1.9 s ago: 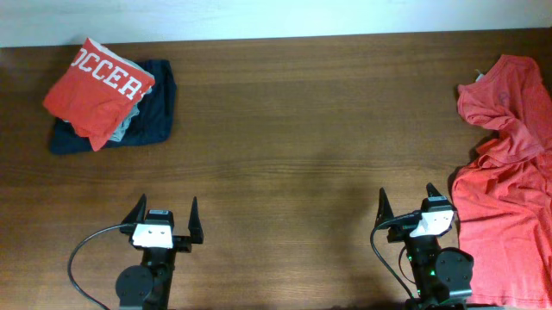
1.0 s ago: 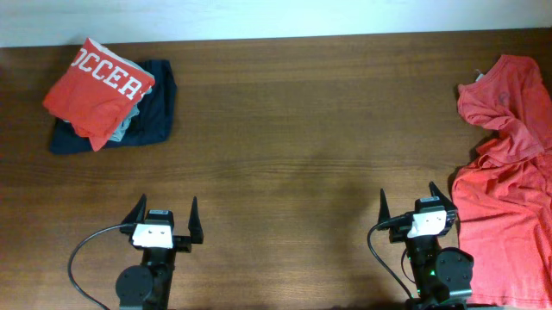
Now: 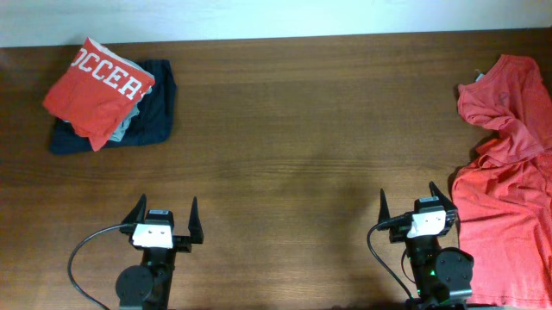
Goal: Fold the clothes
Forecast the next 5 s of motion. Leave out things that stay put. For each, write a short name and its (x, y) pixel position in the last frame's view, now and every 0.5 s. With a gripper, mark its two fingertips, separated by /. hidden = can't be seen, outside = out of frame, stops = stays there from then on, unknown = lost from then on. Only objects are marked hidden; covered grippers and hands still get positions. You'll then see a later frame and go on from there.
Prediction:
robot's right gripper: (383, 191)/(429, 183) (383, 191)/(429, 183) (385, 190)/(432, 183) (383, 188)/(433, 176) (427, 157)/(488, 153) (481, 89)/(534, 100) (528, 124)/outside (527, 152)/(543, 172) (524, 147)/(535, 162) (517, 146)/(517, 146) (513, 138)/(513, 138)

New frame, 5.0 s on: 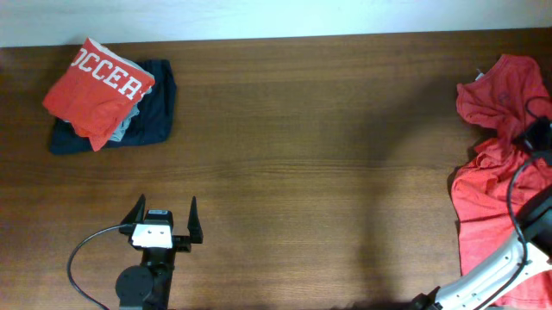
red-orange t-shirt: (514, 195) (506, 179) (433, 159) (399, 159) (386, 158) (386, 158) (385, 159) (381, 160) stops
robot's right gripper: (513, 138)/(513, 138) (412, 83)/(413, 83) (277, 99)/(278, 99) (195, 151)/(207, 142) (247, 134)/(255, 131) (269, 150)/(270, 150) (264, 165)/(264, 165) (267, 184)/(267, 184) (255, 169)/(260, 168) (336, 116)/(348, 117) (424, 104)/(449, 113)

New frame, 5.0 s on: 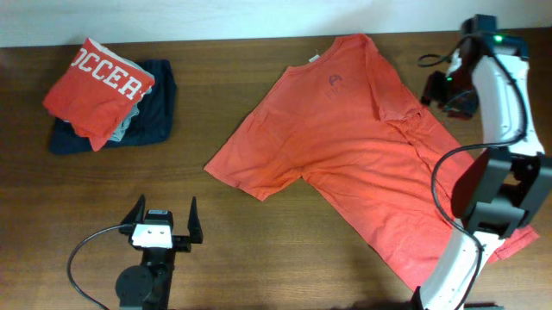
robot's right gripper: (424, 104)/(449, 113) (429, 94)/(443, 101) (418, 105)/(431, 113) (408, 109)/(420, 118) (407, 108)/(417, 116) (406, 108)/(415, 115) (411, 115)/(411, 115) (420, 92)/(420, 92) (444, 76)/(445, 76) (470, 49)/(480, 51) (471, 53)/(491, 58)

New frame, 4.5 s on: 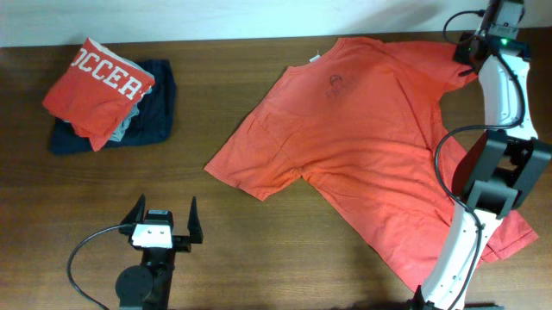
robot's left gripper: (144, 197)/(191, 198) (144, 197)/(191, 198) (144, 197)/(191, 198) (144, 197)/(191, 198) (139, 192)/(187, 193) (129, 152)/(182, 156) (190, 101)/(226, 108) (229, 130)/(242, 133) (241, 141)/(241, 141) (248, 142)/(248, 142) (238, 147)/(238, 147)
robot's right gripper: (470, 49)/(480, 51) (471, 53)/(491, 58) (482, 68)/(521, 85) (499, 82)/(538, 102) stops

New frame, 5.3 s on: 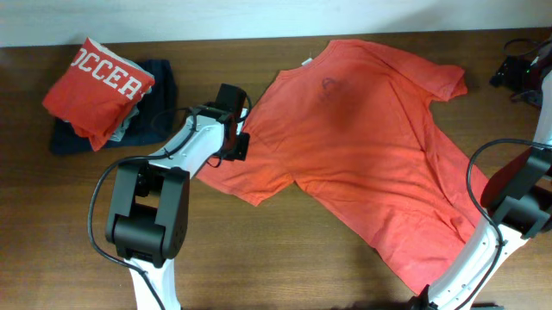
red-orange t-shirt: (375, 158) (361, 164) (347, 170) (340, 171) (335, 172) (335, 172) (334, 172) (334, 172) (325, 174) (317, 176) (310, 177)
robot's left gripper: (228, 155)/(228, 155) (209, 178)/(209, 178) (197, 203)/(197, 203) (191, 198)/(191, 198) (195, 144)/(216, 144) (199, 152)/(216, 151) (207, 153)/(219, 152) (206, 153)/(209, 153) (191, 158)/(191, 158) (176, 168)/(177, 168) (168, 144)/(181, 140)

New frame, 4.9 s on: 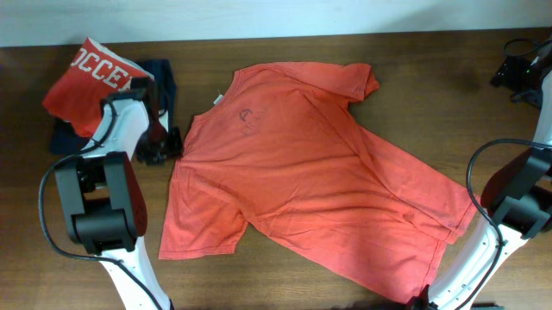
robot's left gripper: (166, 162)/(180, 158) (218, 82)/(233, 83) (299, 70)/(312, 80) (256, 72)/(279, 81) (161, 71)/(195, 71) (150, 74)/(192, 72) stops
robot's right gripper: (499, 82)/(537, 102) (499, 82)/(537, 102) (498, 82)/(537, 102) (499, 82)/(537, 102) (499, 82)/(537, 102) (497, 73)/(534, 93) (418, 68)/(440, 71) (342, 64)/(359, 55) (339, 87)/(348, 80) (337, 98)/(345, 91) (337, 92)/(345, 84)

